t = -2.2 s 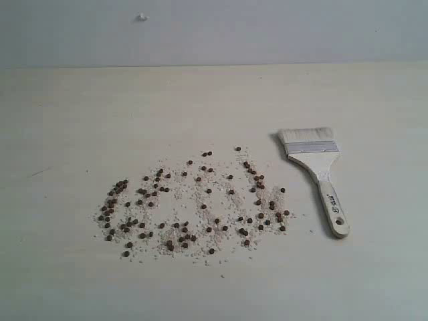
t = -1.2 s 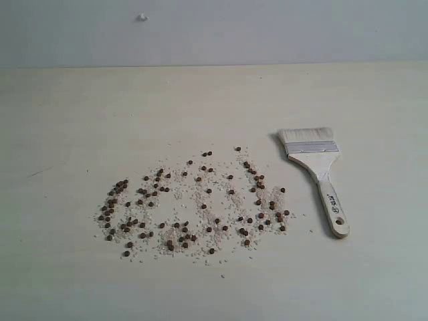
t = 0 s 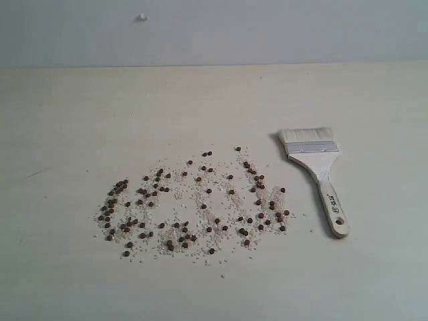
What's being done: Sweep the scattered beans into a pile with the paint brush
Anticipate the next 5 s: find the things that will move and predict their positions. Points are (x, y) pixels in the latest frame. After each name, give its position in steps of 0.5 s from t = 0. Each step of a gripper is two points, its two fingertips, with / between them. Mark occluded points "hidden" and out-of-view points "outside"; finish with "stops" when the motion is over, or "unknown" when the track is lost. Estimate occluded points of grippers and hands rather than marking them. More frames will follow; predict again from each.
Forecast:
white paint brush: (316, 174) (316, 174) (316, 174) (316, 174) (316, 174) (316, 174) (315, 173) (314, 172) (312, 168) (311, 164) (310, 164)
robot's right gripper: outside outside outside outside (329, 170)/(346, 171) (317, 168)/(343, 170) (308, 179)/(338, 177) (303, 174)/(331, 173) (306, 174)/(329, 172) (304, 171)/(326, 169) (303, 172)/(328, 170)

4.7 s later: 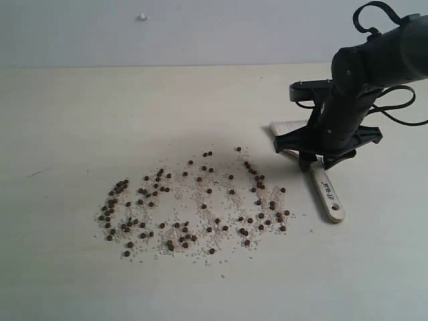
white paint brush: (310, 164) (310, 164) (310, 164) (313, 162) (318, 159) (322, 156) (330, 162) (331, 174) (322, 183) (319, 180) (316, 176)
robot's right gripper: (303, 171)/(328, 169) (303, 172)/(328, 170) (308, 178)/(334, 176) (307, 176)/(332, 173) (310, 180)/(326, 178) (320, 167)/(337, 163) (336, 151)/(354, 148) (334, 182)/(351, 178) (324, 195)/(339, 192) (321, 195)/(338, 191) (315, 188)/(333, 185)

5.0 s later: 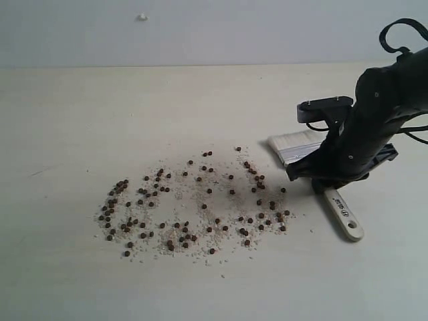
white paint brush: (316, 177) (313, 173) (326, 162) (348, 159) (336, 150) (320, 138) (288, 130) (261, 127) (234, 124) stops
robot's left gripper: outside outside outside outside outside outside outside (110, 78)/(110, 84) (130, 92)/(116, 127) (152, 82)/(139, 117) (164, 86)/(152, 118)
robot's right gripper: (315, 189)/(334, 185) (314, 184)/(329, 181) (327, 176)/(343, 172) (350, 173)/(369, 168) (340, 165)/(358, 159) (325, 152)/(342, 147) (296, 140)/(311, 137) (261, 127)/(273, 125) (244, 135)/(256, 134) (237, 137)/(249, 137) (238, 138)/(249, 137)

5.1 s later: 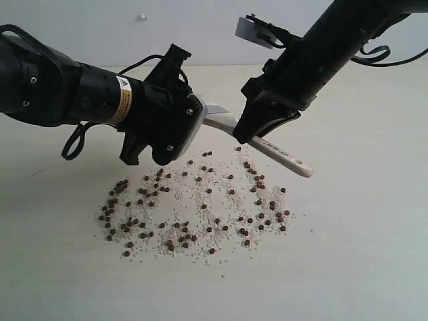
white paint brush: (232, 126) (232, 124) (232, 124) (232, 104) (224, 55) (215, 79) (175, 74) (175, 78) (171, 80) (179, 104) (183, 112)
robot's left gripper: (166, 87)/(155, 116) (167, 91)/(164, 101) (169, 91)/(166, 100) (167, 90)/(167, 100) (163, 72)/(167, 79) (167, 93)/(168, 99) (135, 92)/(136, 98) (135, 96)/(136, 103) (130, 100)/(130, 107) (141, 129)/(142, 135) (144, 139)/(145, 145)
robot's right gripper: (238, 138)/(248, 137) (237, 138)/(248, 137) (235, 116)/(258, 114) (324, 16)/(351, 13) (396, 17)/(412, 14) (353, 86)/(353, 86) (323, 101)/(323, 101) (384, 48)/(384, 48) (267, 71)/(267, 71) (260, 81)/(268, 73) (218, 64)/(233, 52)

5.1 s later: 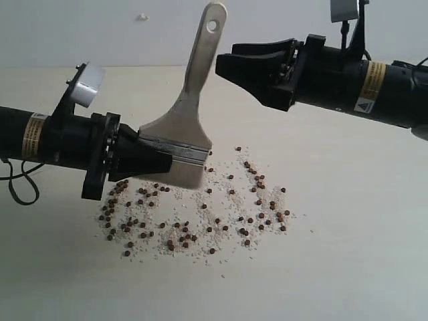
white paint brush: (183, 113) (183, 113) (183, 113) (183, 115) (183, 115) (201, 105) (257, 91) (242, 110) (204, 147) (152, 154) (92, 186)
robot's left gripper: (144, 140)/(145, 146) (144, 140)/(145, 146) (144, 140)/(145, 146) (144, 142)/(145, 149) (144, 137)/(146, 151) (138, 131)/(143, 147) (114, 141)/(114, 141) (8, 107)/(8, 107) outside stops
robot's right gripper: (215, 63)/(230, 53) (199, 68)/(212, 57) (178, 72)/(192, 60) (175, 58)/(181, 54) (175, 60)/(179, 57) (186, 45)/(190, 43) (283, 7)/(289, 8) (262, 35)/(267, 37) (217, 79)/(223, 79) (178, 86)/(185, 87) (99, 112)/(109, 112)

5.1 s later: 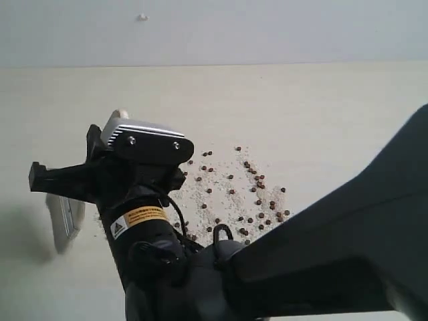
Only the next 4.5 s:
white paint brush: (80, 194) (128, 177) (163, 146) (154, 154) (133, 214) (145, 231) (174, 199) (192, 165) (177, 173) (210, 235)
brown beans and white grains: (194, 207) (200, 205) (209, 201) (210, 201) (210, 201) (210, 201) (218, 199) (227, 198) stops
robot's right gripper: (95, 129)/(104, 130) (136, 126)/(144, 126) (183, 104)/(190, 103) (149, 57)/(158, 57) (123, 141)/(132, 139) (140, 165)/(147, 163) (178, 136)/(185, 134) (185, 106)/(192, 104) (142, 111)/(149, 106) (187, 179)/(190, 171)

